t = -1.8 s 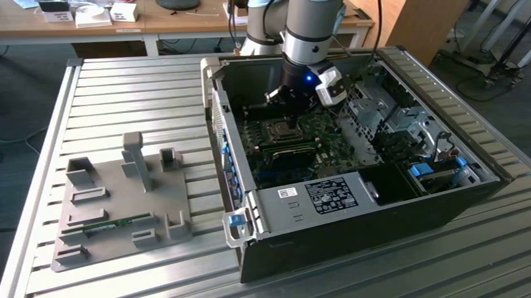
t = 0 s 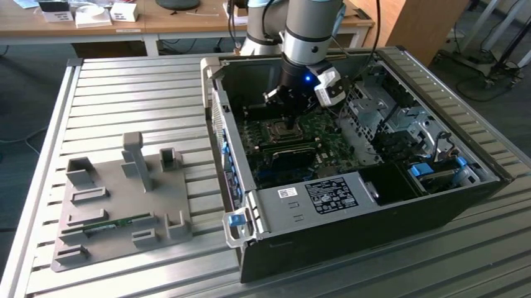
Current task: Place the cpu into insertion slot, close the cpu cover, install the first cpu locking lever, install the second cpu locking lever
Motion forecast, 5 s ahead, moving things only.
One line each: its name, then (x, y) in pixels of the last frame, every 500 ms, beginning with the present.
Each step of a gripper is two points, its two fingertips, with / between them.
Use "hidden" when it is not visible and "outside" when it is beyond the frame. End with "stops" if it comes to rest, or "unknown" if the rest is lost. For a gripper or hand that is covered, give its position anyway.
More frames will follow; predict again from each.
metal cpu locking lever: (299, 129) (298, 129) (296, 129) (295, 130) (294, 130) (293, 131) (292, 131) (291, 132) (290, 133) stops
gripper: (290, 126)/(290, 126) (289, 126)/(288, 126) (287, 127)/(287, 127) (285, 127)/(285, 127) (284, 128)/(284, 128) (283, 129)/(283, 129) (282, 130)/(282, 130) (281, 131)/(281, 131) (280, 133)/(279, 133) stops

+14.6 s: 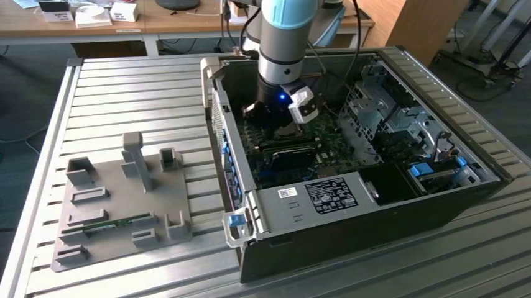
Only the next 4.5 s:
gripper: (271, 136)/(271, 136) (271, 134)/(271, 134) (272, 134)/(271, 134) (275, 134)/(275, 134) (279, 132)/(279, 132) (284, 131)/(283, 131) (284, 130)/(284, 130) (283, 128)/(283, 128) stops

